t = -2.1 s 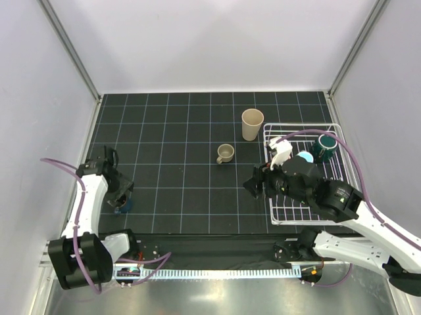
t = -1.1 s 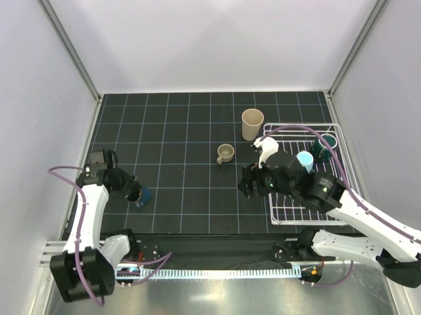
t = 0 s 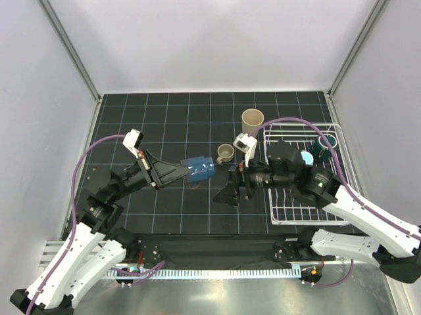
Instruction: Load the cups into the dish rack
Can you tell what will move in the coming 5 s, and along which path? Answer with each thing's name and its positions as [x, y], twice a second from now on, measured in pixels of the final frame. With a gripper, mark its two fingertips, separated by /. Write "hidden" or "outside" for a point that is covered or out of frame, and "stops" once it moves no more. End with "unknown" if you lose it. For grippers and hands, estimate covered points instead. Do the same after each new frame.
dark blue mug: [198, 169] [194, 171] [194, 172] [196, 173] [203, 172] [218, 164] [255, 145] [284, 130] [282, 134] [281, 141] [280, 145]
robot's left gripper: [189, 168]/[189, 168] [183, 170]/[183, 170] [184, 170]/[184, 170] [185, 170]/[185, 170] [187, 170]/[185, 170] [180, 174]/[180, 168] [178, 184]/[184, 177] [176, 189]/[181, 183] stops
robot's right gripper: [214, 198]/[225, 184] [209, 191]/[215, 173] [200, 187]/[204, 167] [193, 184]/[197, 166] [193, 181]/[197, 168] [222, 162]/[235, 155] [274, 132]/[291, 136] [278, 124]/[294, 130] [276, 133]/[291, 140] [276, 138]/[290, 145] [274, 145]/[287, 152]

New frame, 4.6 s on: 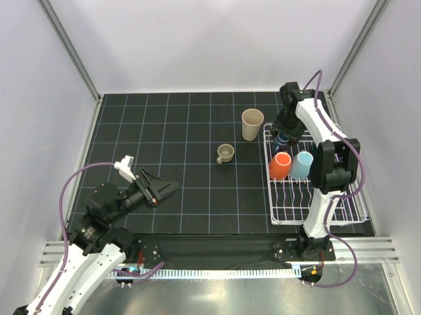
small beige mug: [226, 154] [226, 154] [226, 154] [226, 154] [226, 154] [226, 154] [226, 154] [226, 154] [228, 154] [230, 156] [235, 162]
robot's left gripper: [176, 189]/[181, 183] [175, 190]/[181, 183] [176, 190]/[181, 183] [175, 192]/[181, 184] [177, 193]/[183, 185] [184, 171]/[199, 162] [202, 149]/[216, 146] [212, 146]/[223, 144] [218, 153]/[226, 153] [225, 157]/[225, 157] [230, 155]/[231, 155]
robot's right gripper: [276, 139]/[289, 146] [274, 145]/[287, 152] [273, 145]/[286, 152] [271, 142]/[287, 150] [274, 138]/[292, 146] [266, 142]/[288, 147] [256, 165]/[276, 163] [255, 175]/[273, 173] [255, 175]/[274, 172] [259, 179]/[279, 175] [259, 188]/[274, 183]

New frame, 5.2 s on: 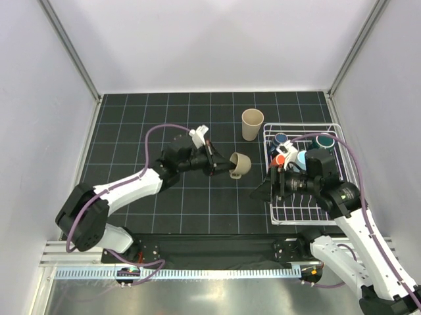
small beige mug: [240, 165] [246, 167] [248, 165] [247, 164] [248, 170] [261, 173] [286, 182] [311, 192] [331, 206] [337, 211] [331, 211]
robot's left gripper: [236, 166]/[236, 166] [244, 169]/[244, 169] [247, 168]/[247, 168] [249, 166]/[249, 166] [244, 182]/[243, 175] [221, 184]/[225, 176] [206, 187]/[216, 185] [198, 188]/[211, 188] [190, 184]/[203, 183] [189, 184]/[202, 182] [190, 178]/[203, 175]
robot's right gripper: [250, 195]/[261, 191] [245, 189]/[253, 183] [246, 178]/[249, 174] [249, 176]/[249, 174] [251, 181]/[252, 180] [267, 179]/[269, 179] [294, 190]/[297, 191] [309, 193]/[310, 195] [339, 210]/[340, 212] [330, 215]/[331, 217] [324, 210]/[325, 212]

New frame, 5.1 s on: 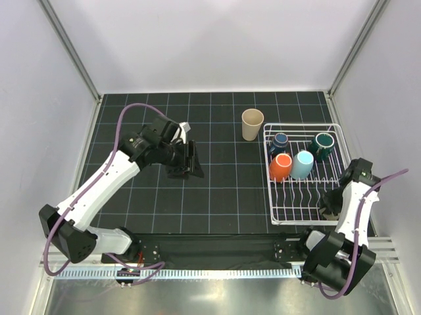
tall beige tumbler: [252, 124] [252, 124] [252, 124] [252, 124] [252, 124] [252, 124] [252, 124] [253, 125] [253, 125] [253, 125] [248, 136]
robot's left gripper: [190, 178]/[203, 176] [187, 176]/[200, 174] [187, 176]/[200, 173] [189, 171]/[202, 167] [192, 160]/[206, 155] [172, 166]/[188, 161] [167, 166]/[183, 162] stops
robot's right gripper: [322, 211]/[323, 213] [320, 212]/[322, 217] [314, 200]/[322, 215] [301, 156]/[314, 168] [266, 119]/[282, 124] [239, 110]/[251, 110] [234, 125]/[241, 124] [232, 120]/[242, 118] [238, 114]/[250, 112] [242, 122]/[245, 121] [238, 126]/[238, 126]

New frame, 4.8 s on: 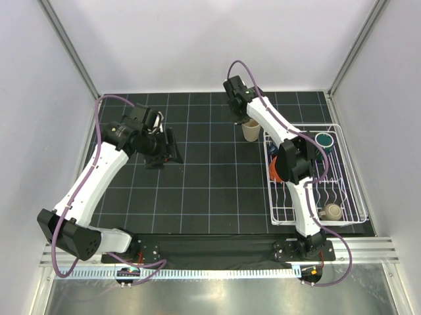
tall beige tumbler: [251, 126] [240, 158] [230, 187] [232, 188] [234, 188] [234, 188] [233, 188] [231, 182] [220, 138] [222, 115] [221, 108]
robot's left gripper: [165, 167]/[181, 162] [164, 168]/[180, 162] [162, 167]/[177, 160] [167, 167]/[181, 159] [186, 169]/[200, 163] [215, 174]/[230, 172] [215, 186]/[228, 186] [223, 188]/[223, 188] [208, 149]/[208, 149] [211, 121]/[211, 121] [211, 120]/[211, 120]
robot's right gripper: [241, 124]/[241, 124] [215, 154]/[215, 154] [219, 189]/[219, 189] [219, 195]/[225, 190] [229, 176]/[246, 168] [271, 152]/[291, 152] [275, 158]/[294, 160] [272, 157]/[291, 159] [248, 142]/[269, 145] [229, 117]/[238, 123] [230, 104]/[233, 108]

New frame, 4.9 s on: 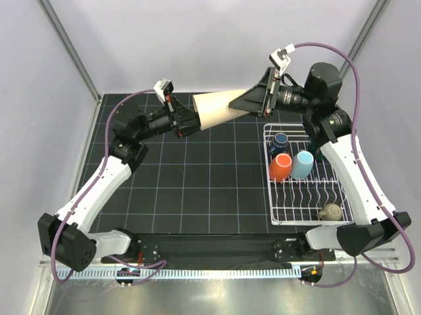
tall beige tumbler: [221, 108] [220, 108] [221, 110] [221, 113] [289, 126] [338, 158] [333, 158] [327, 163] [324, 166] stops
robot's left gripper: [211, 120]/[211, 120] [211, 119]/[211, 119] [211, 121]/[211, 121] [213, 131]/[210, 116] [193, 155]/[201, 138] [181, 162]/[196, 149] [178, 162]/[194, 150] [177, 161]/[193, 150] [177, 162]/[194, 150] [177, 162]/[194, 150] [179, 164]/[196, 153]
robot's right gripper: [229, 105]/[233, 108] [229, 106]/[231, 110] [229, 104]/[230, 107] [230, 107]/[232, 111] [292, 113]/[307, 123] [338, 151]/[356, 161] [332, 148]/[348, 158] [325, 155]/[340, 164] [323, 158]/[338, 167] [319, 160]/[340, 173] [324, 150]/[347, 165]

